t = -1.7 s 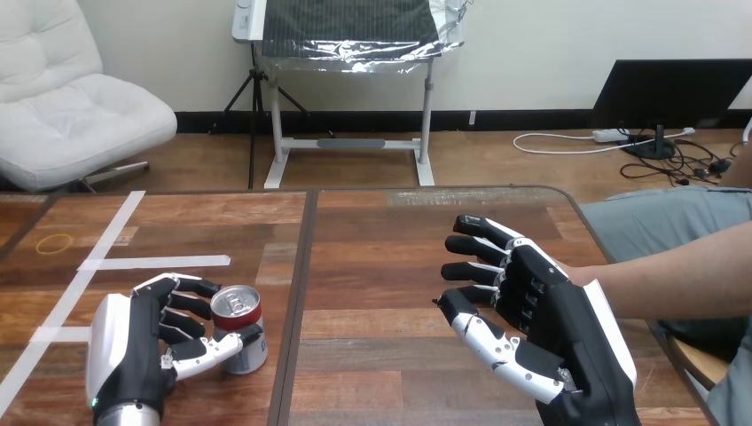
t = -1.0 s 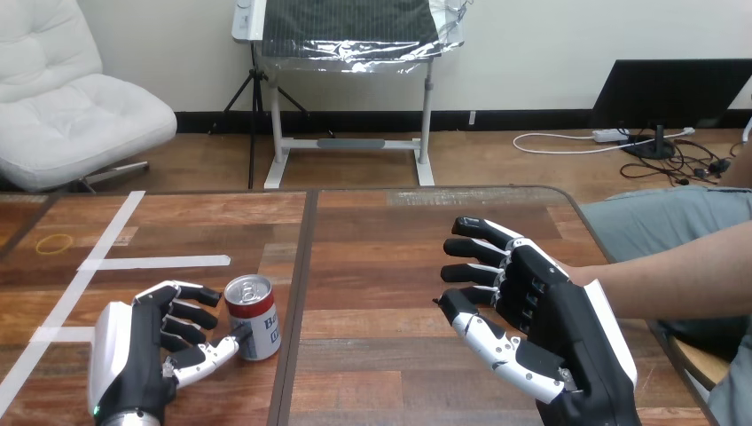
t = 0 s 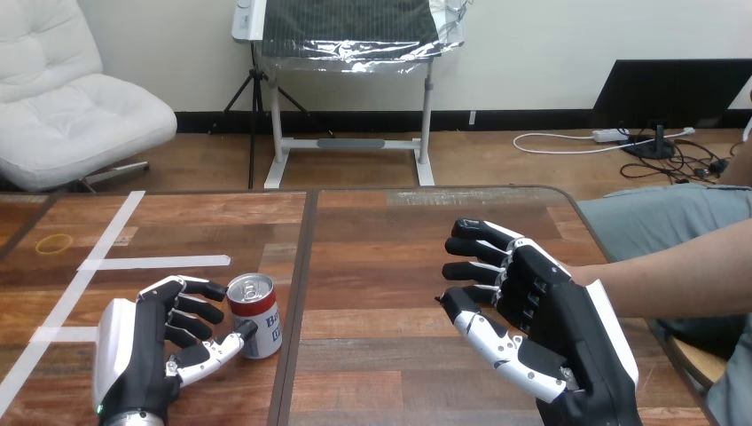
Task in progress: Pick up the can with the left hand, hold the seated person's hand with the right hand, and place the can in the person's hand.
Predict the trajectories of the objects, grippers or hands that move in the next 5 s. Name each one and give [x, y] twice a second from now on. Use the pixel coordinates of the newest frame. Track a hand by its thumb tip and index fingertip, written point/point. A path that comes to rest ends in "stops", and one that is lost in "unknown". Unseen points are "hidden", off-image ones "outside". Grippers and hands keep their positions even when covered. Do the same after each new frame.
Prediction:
left robot hand: [256, 326]/[226, 293] [258, 327]/[228, 291] [264, 334]/[221, 285] [273, 338]/[214, 278] [283, 329]/[218, 267] [287, 319]/[227, 261] [280, 310]/[223, 254] [279, 302]/[230, 246] [285, 305]/[242, 252] [292, 312]/[255, 261] [299, 319]/[269, 270]

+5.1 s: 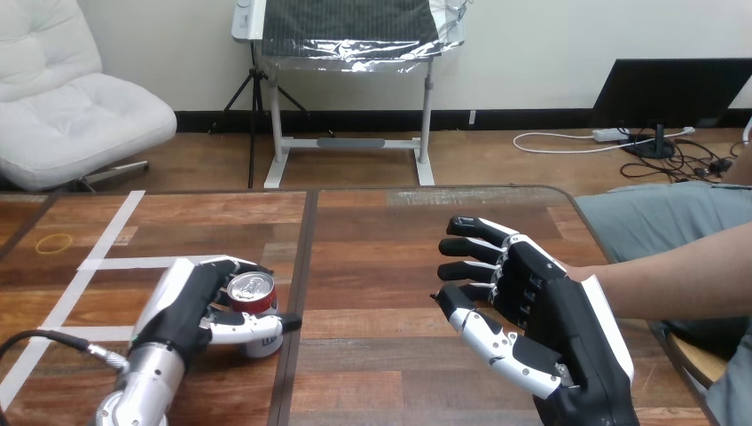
red and white drink can: [255, 314] [254, 318] [253, 321] [246, 334] [229, 347] stops
left robot hand: [301, 320]/[271, 272] [305, 327]/[279, 277] [300, 322]/[279, 273] [298, 300]/[280, 265] [296, 294]/[277, 261] [296, 297]/[277, 263] [295, 300]/[277, 265] [297, 301]/[279, 262] [299, 295]/[276, 243] [291, 279]/[252, 213] [286, 284]/[238, 215]

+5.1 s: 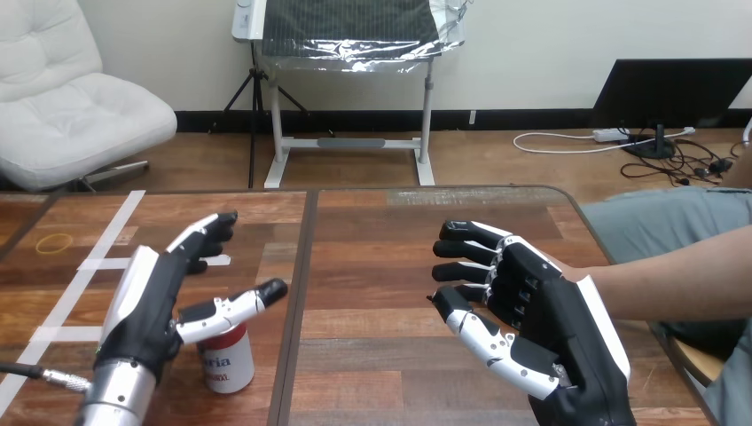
left robot hand: [286, 286]/[236, 217] [283, 320]/[240, 242] [249, 355]/[221, 268] [229, 375]/[211, 288] [232, 370]/[216, 283] [234, 364]/[220, 277] [237, 360]/[224, 275] [240, 365]/[230, 282] [243, 370]/[236, 290] [247, 375]/[241, 296] [249, 379]/[247, 306]

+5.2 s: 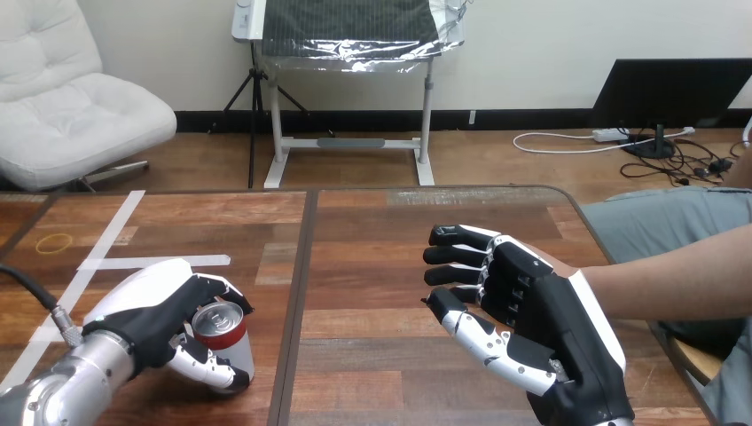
red and white drink can: [223, 347] [224, 357] [222, 354] [221, 352] [227, 348] [232, 344] [239, 339] [253, 328] [271, 315] [284, 307] [295, 304]
left robot hand: [249, 381]/[250, 311] [257, 378]/[254, 321] [257, 374]/[250, 321] [256, 371]/[249, 318] [261, 368]/[254, 315] [267, 363]/[258, 311] [274, 357]/[263, 305] [288, 350]/[277, 295] [307, 338]/[297, 281] [320, 332]/[311, 276] [331, 330]/[324, 274]
right robot hand: [427, 299]/[430, 235] [427, 299]/[430, 235] [427, 299]/[429, 237] [427, 299]/[429, 238] [427, 299]/[429, 238] [427, 299]/[429, 238] [427, 299]/[429, 237] [429, 297]/[433, 234] [442, 293]/[450, 225] [468, 286]/[483, 210] [502, 283]/[520, 191]

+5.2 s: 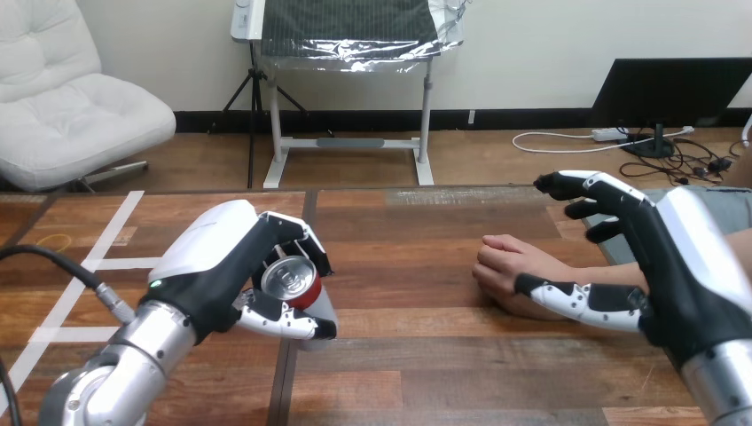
red and white drink can: [300, 302] [313, 302] [323, 302] [327, 303] [330, 304] [329, 307] stops
left robot hand: [336, 330]/[329, 273] [350, 330]/[342, 274] [358, 331]/[351, 274] [362, 332]/[356, 275] [365, 333]/[360, 275] [365, 335]/[360, 279] stops
right robot hand: [516, 282]/[535, 184] [544, 311]/[547, 204] [577, 336]/[565, 226] [606, 350]/[585, 243] [631, 364]/[605, 258] [636, 357]/[609, 253] [637, 349]/[616, 246] [637, 355]/[615, 256] [635, 360]/[613, 269] [631, 359]/[610, 275] [623, 355]/[605, 276]

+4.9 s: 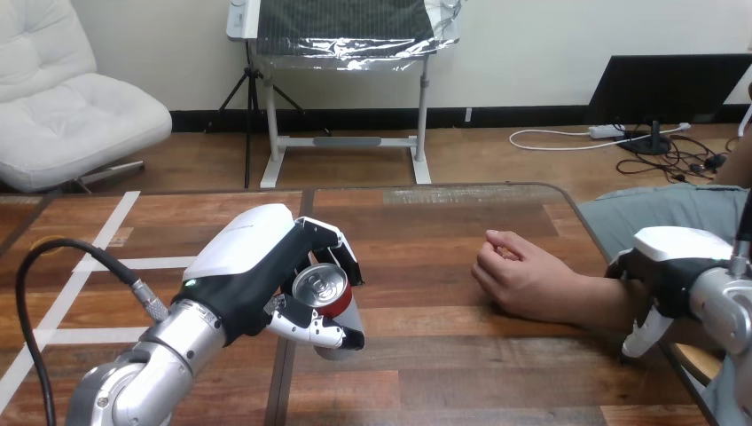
red and white drink can: [328, 312] [328, 309] [326, 309] [325, 309] [324, 309] [323, 309] [321, 310] [320, 311] [318, 309] [328, 304] [353, 295]
left robot hand: [364, 341]/[361, 284] [364, 338]/[360, 281] [363, 338]/[358, 281] [361, 338]/[357, 280] [360, 338]/[356, 280] [359, 338]/[354, 281] [357, 338]/[353, 282] [355, 339]/[352, 282] [354, 337]/[350, 281] [364, 330]/[360, 276] [387, 321]/[383, 268]
right robot hand: [625, 355]/[606, 277] [615, 354]/[598, 275] [611, 349]/[600, 275] [609, 347]/[603, 276] [610, 348]/[607, 279] [610, 348]/[607, 280] [610, 348]/[607, 281] [609, 348]/[607, 281] [608, 346]/[605, 281] [602, 340]/[598, 273] [590, 328]/[585, 255]
person's hand: [488, 234]/[482, 249] [488, 234]/[482, 249] [488, 236]/[482, 252] [490, 241]/[484, 255] [490, 248]/[484, 262] [486, 254]/[481, 268] [484, 259]/[478, 272] [479, 267]/[471, 277] [475, 271]/[461, 281] [463, 271]/[444, 298] [442, 264]/[419, 322]

